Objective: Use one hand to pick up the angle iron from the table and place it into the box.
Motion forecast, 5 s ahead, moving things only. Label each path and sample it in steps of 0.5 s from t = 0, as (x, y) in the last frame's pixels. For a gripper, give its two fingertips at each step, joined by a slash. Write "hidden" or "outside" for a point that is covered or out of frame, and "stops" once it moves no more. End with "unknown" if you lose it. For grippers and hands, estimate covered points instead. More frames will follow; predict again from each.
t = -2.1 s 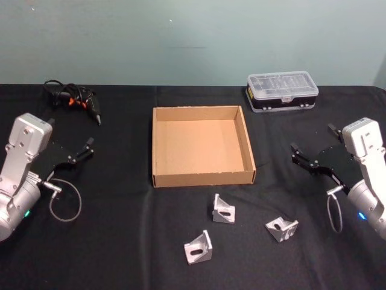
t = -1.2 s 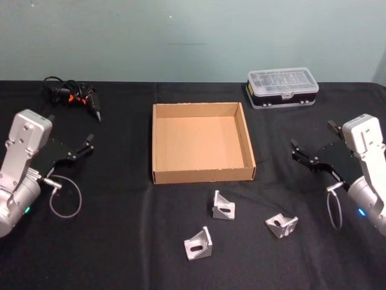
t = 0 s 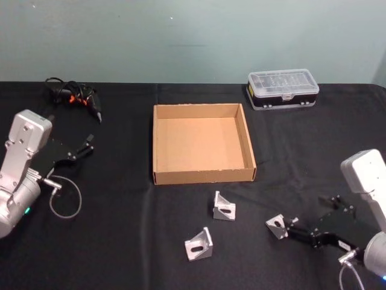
silver angle bracket: (282, 227) (282, 227) (282, 227) (281, 221) (281, 210) (280, 200) (265, 169) (236, 137) (220, 131) (213, 135) (213, 135)
robot's right gripper: (287, 223)/(320, 200) (278, 234)/(311, 214) (274, 232)/(307, 212) (278, 229)/(302, 214) (282, 227)/(298, 217) (283, 216)/(300, 206) (263, 170)/(279, 160) (230, 136)/(245, 128) (211, 121)/(226, 114) (209, 122)/(229, 113) (204, 125)/(235, 111)

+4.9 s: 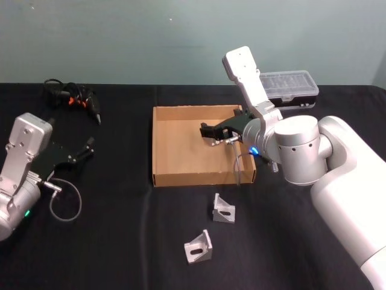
silver angle bracket: (223, 209) (223, 209) (223, 209) (223, 209) (223, 209) (223, 209) (223, 209) (223, 208) (223, 206) (223, 193) (222, 174)
robot's right gripper: (204, 125)/(235, 111) (212, 125)/(243, 109) (221, 159)/(250, 137) (224, 197)/(247, 166) (222, 224)/(239, 189) (210, 225)/(227, 192) (203, 221)/(219, 189) (203, 220)/(219, 188) (206, 213)/(216, 193) (207, 211)/(215, 196) (209, 192)/(219, 177)

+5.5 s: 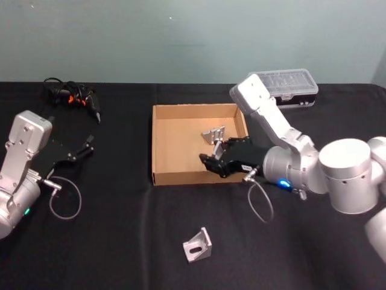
silver angle bracket: (221, 154) (203, 132) (201, 132) (192, 138) (183, 144) (179, 147) stops
robot's right gripper: (204, 156)/(216, 145) (187, 133)/(200, 123) (186, 133)/(199, 123) (180, 138)/(205, 119) (179, 139)/(206, 119) (184, 150)/(211, 128) (197, 183)/(223, 156) (203, 232)/(229, 201) (199, 252)/(226, 222) stops

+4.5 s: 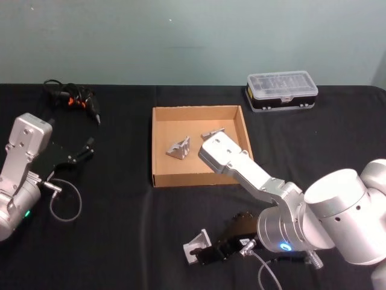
silver angle bracket: (199, 246) (199, 246) (199, 246) (199, 246) (199, 246) (199, 246) (199, 247) (200, 249) (201, 220) (202, 184) (203, 149)
robot's right gripper: (199, 252)/(227, 222) (199, 251)/(227, 221) (200, 251)/(227, 221) (205, 242)/(232, 212) (192, 251)/(219, 220) (190, 253)/(217, 222) (194, 248)/(212, 227) (201, 240)/(207, 234) (203, 235)/(205, 233) (204, 185)/(206, 183) (209, 140)/(212, 138)

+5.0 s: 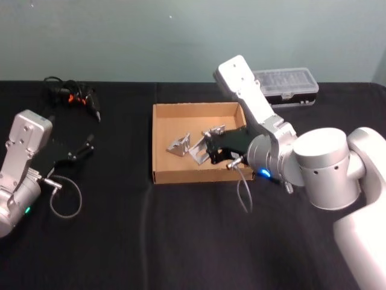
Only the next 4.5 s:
robot's right gripper: (209, 140)/(212, 138) (209, 135)/(211, 133) (206, 136)/(214, 131) (199, 141)/(220, 126) (201, 147)/(231, 124) (216, 165)/(248, 139) (224, 181)/(255, 154) stops

